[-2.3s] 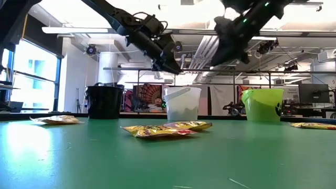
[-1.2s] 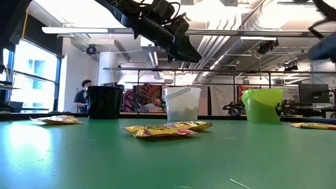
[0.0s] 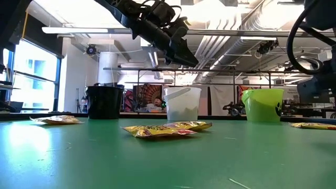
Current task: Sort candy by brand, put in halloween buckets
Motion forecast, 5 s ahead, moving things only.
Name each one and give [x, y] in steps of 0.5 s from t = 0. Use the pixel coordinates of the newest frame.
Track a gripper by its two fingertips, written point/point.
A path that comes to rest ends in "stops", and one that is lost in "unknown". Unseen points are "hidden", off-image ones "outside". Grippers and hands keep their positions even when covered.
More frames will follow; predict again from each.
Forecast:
white and blue candy bar: hidden hidden hidden [318, 115] [269, 110] [245, 108] [236, 115] [231, 122] [229, 124] [227, 122] [223, 119]
yellow candy packet: hidden [335, 139] [332, 138] [327, 136] stops
robot's left gripper: [196, 66]/[198, 63] [196, 66]/[198, 63] [196, 66]/[198, 63] [195, 66]/[198, 63] [196, 65]/[197, 61] [205, 72]/[208, 63] [221, 98]/[230, 88] [222, 106]/[234, 99] [204, 123]/[214, 121] [212, 127]/[223, 123] [205, 126]/[213, 126]
robot's right gripper: outside outside outside [308, 106]/[308, 106] [268, 91]/[268, 91] [247, 91]/[247, 91] [239, 90]/[239, 90] [234, 88]/[234, 88] [240, 92]/[240, 92] stops

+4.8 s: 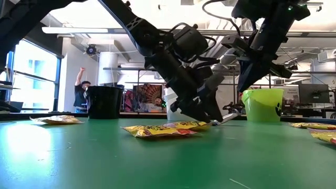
white and blue candy bar: [225, 119] [221, 120] [208, 109] [190, 84] [181, 77] [179, 85] [181, 93] [183, 101] stops
robot's left gripper: [208, 126]/[219, 124] [204, 127]/[207, 127] [203, 112]/[203, 112] [187, 76]/[187, 76] [173, 76]/[173, 76] [174, 84]/[174, 84] [175, 86]/[175, 86] [177, 84]/[179, 83] [192, 63]/[195, 61] [202, 54]/[205, 52] [213, 55]/[215, 55]
robot's right gripper: [239, 91]/[239, 91] [239, 91]/[239, 91] [238, 91]/[238, 91] [237, 90]/[237, 90] [235, 89]/[235, 89] [234, 89]/[234, 89] stops

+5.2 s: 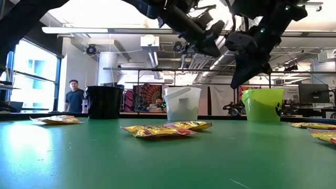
robot's left gripper: [218, 56]/[219, 55] [220, 46]/[220, 45] [193, 30]/[193, 30] [183, 25]/[183, 25] [183, 23]/[184, 22] [183, 23]/[184, 22] [183, 23]/[183, 23] stops
robot's right gripper: [232, 88]/[232, 88] [237, 86]/[237, 86] [263, 78]/[263, 78] [303, 57]/[303, 60] outside outside outside outside outside outside outside

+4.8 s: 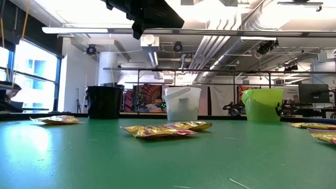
white and blue candy bar: hidden hidden hidden [329, 91] [246, 80] [192, 75] [186, 86] hidden hidden hidden hidden
robot's left gripper: [183, 25]/[183, 24] [180, 31]/[180, 30] [180, 30]/[180, 30] [176, 22]/[176, 21] [162, 11]/[162, 11] [158, 21]/[158, 21] [156, 31]/[156, 31] [146, 33]/[146, 33] [119, 24]/[119, 24] [71, 27]/[71, 27] [12, 42]/[4, 35]
robot's right gripper: outside outside outside outside [216, 80]/[217, 80] [184, 69]/[184, 69] [179, 89]/[179, 89] [181, 91]/[186, 93] [173, 77]/[173, 77] [153, 62]/[153, 62] [158, 71]/[158, 71]

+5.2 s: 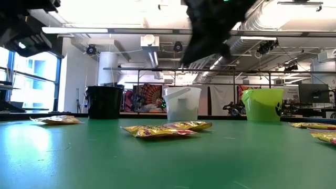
white and blue candy bar: hidden hidden hidden hidden hidden [77, 103] [119, 128] [119, 128] [119, 128] [120, 128] [125, 128]
robot's left gripper: outside outside outside outside outside [74, 69]/[74, 69] [97, 64]/[97, 62] [93, 72]/[94, 59] [111, 84]/[95, 86] [117, 117]/[101, 128] [117, 127]/[112, 131]
robot's right gripper: [182, 64]/[182, 64] [222, 54]/[222, 54] [229, 60]/[229, 60] [228, 60]/[228, 60] [228, 60]/[228, 60] [228, 60]/[228, 60] [225, 56]/[225, 56] [225, 58]/[225, 58] stops

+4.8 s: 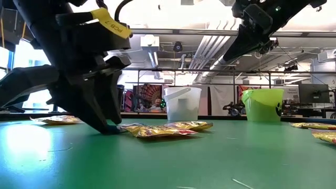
white and blue candy bar: [123, 128] [128, 127] [149, 86] [172, 58] [176, 61] [182, 77] [183, 91] [182, 100] [180, 108] stops
robot's left gripper: [119, 124]/[109, 133] [114, 128]/[114, 128] [144, 76]/[144, 76] [172, 46]/[172, 46] [175, 50]/[175, 50] [181, 68]/[181, 68] [182, 88]/[182, 88] [180, 82]/[182, 82] [171, 67]/[171, 67] [136, 73]/[136, 73] [78, 70]/[78, 70]
robot's right gripper: [224, 59]/[224, 60] [224, 59]/[224, 59] [224, 59]/[224, 59] [224, 59]/[224, 60] [222, 66]/[222, 66] [222, 69]/[223, 69] [222, 69]/[224, 70] [221, 69]/[223, 70] [222, 73]/[222, 73] [216, 70]/[216, 70] [218, 71]/[218, 72]

